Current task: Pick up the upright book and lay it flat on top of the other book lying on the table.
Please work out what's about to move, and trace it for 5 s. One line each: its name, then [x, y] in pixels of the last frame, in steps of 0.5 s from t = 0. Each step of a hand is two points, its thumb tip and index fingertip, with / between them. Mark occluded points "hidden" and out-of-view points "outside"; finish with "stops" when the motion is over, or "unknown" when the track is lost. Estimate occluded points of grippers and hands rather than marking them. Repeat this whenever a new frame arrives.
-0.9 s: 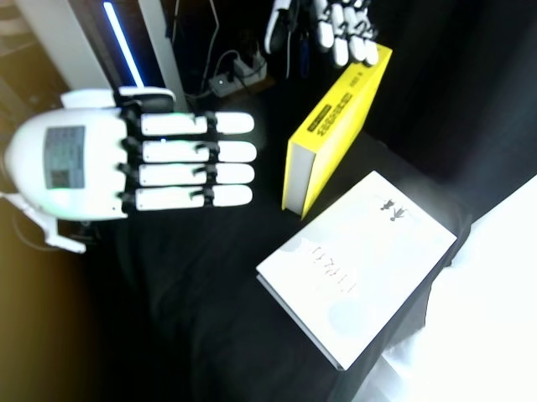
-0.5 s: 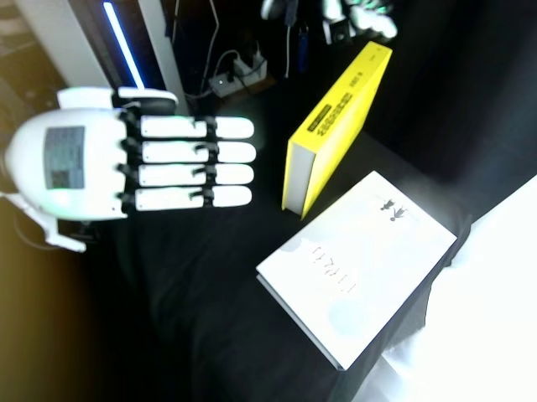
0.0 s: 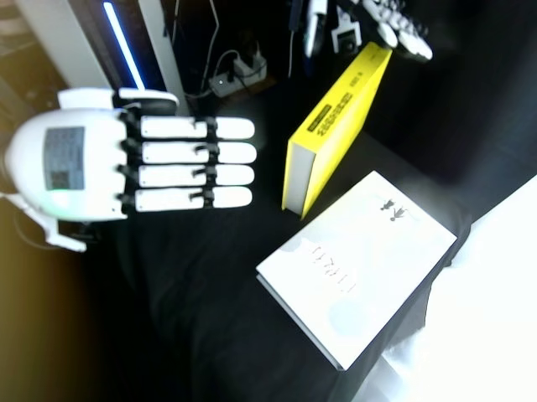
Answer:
yellow book: [332, 130] [324, 131] [308, 109] [300, 111] [277, 121] [274, 121] [271, 121] [291, 126] [332, 180] [357, 213] [368, 210]
left robot hand: [178, 102]/[253, 128] [179, 105]/[253, 128] [180, 94]/[255, 106] [197, 48]/[273, 24] [240, 66]/[305, 39] [238, 77]/[288, 63] [236, 88]/[270, 86] [253, 81]/[286, 88] [315, 125]/[361, 127] [335, 184]/[381, 190] [314, 216]/[355, 237]
right robot hand: [309, 55]/[394, 45] [325, 76]/[378, 77] [308, 44]/[345, 56] [303, 39]/[341, 51] [286, 34]/[321, 49] [278, 26]/[337, 29] [271, 18]/[354, 8] [278, 17]/[377, 1] [288, 36]/[383, 4] [291, 45]/[379, 6] [292, 42]/[378, 5]

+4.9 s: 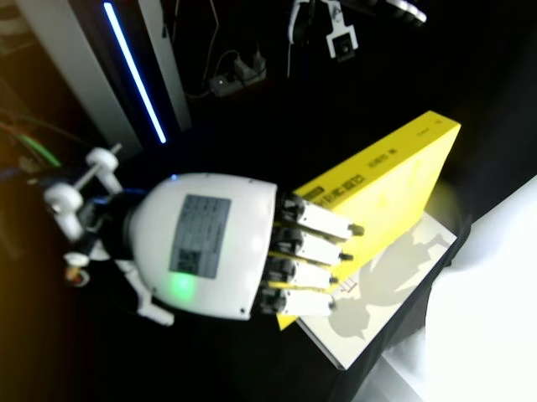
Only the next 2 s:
yellow book: [366, 213] [378, 201] [388, 204] [379, 228] [367, 243]
left robot hand: [317, 218]/[354, 236] [300, 207]/[361, 239] [293, 192]/[368, 238] [261, 129]/[353, 169] [226, 75]/[336, 102]

